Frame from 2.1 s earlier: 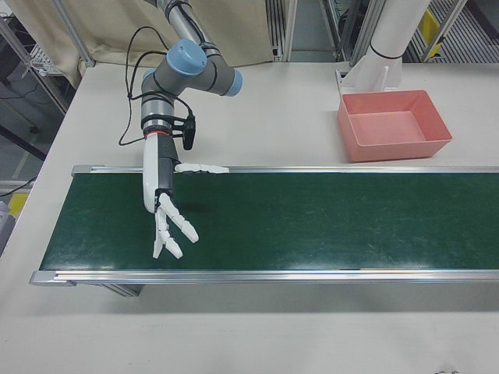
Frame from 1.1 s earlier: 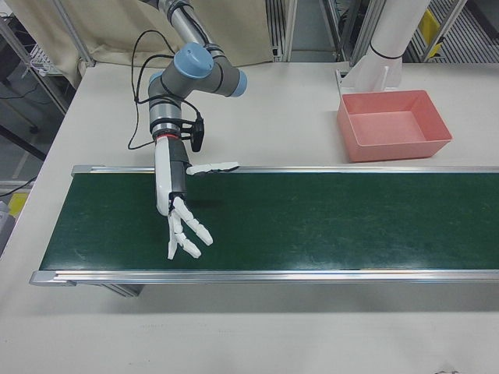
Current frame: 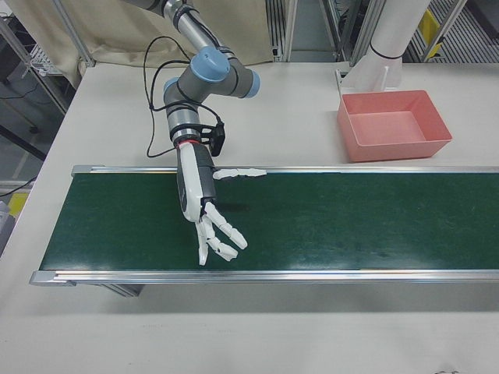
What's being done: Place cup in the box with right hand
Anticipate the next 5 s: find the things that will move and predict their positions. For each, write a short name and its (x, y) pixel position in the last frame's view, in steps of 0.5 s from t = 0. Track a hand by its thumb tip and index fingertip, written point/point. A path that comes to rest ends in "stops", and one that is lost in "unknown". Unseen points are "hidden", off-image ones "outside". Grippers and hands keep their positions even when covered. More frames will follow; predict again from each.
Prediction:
blue plastic cup: hidden hidden hidden hidden (475, 208) (446, 208) (409, 207) (374, 207) (338, 207) (301, 208) (269, 205)
white five-fingered robot hand: (266, 172)/(246, 247) (276, 174)/(257, 248) (286, 176)/(269, 249) (290, 176)/(273, 249) (293, 176)/(277, 248) (294, 177)/(279, 248) (296, 179)/(281, 248) (297, 180)/(283, 249) (297, 183)/(284, 247) (295, 187)/(284, 245) (293, 187)/(283, 238)

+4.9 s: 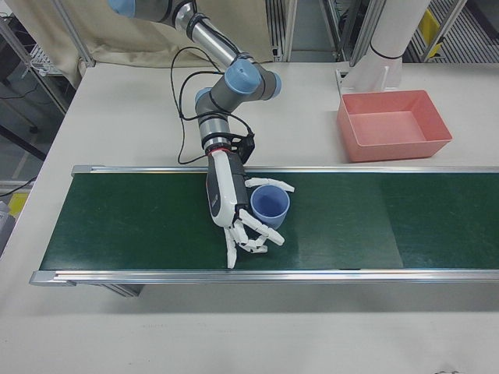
blue plastic cup: (270, 208) (265, 187) (269, 163) (331, 117) (361, 100) (377, 96) (381, 108) (377, 130) (376, 136) stops
white five-fingered robot hand: (294, 190)/(283, 242) (290, 172)/(282, 220) (293, 149)/(290, 194) (344, 98)/(357, 143) (369, 81)/(385, 122) (384, 77)/(399, 112) (390, 74)/(407, 113) (389, 72)/(412, 122) (352, 79)/(364, 142) (302, 90)/(299, 166) (252, 101)/(233, 190)

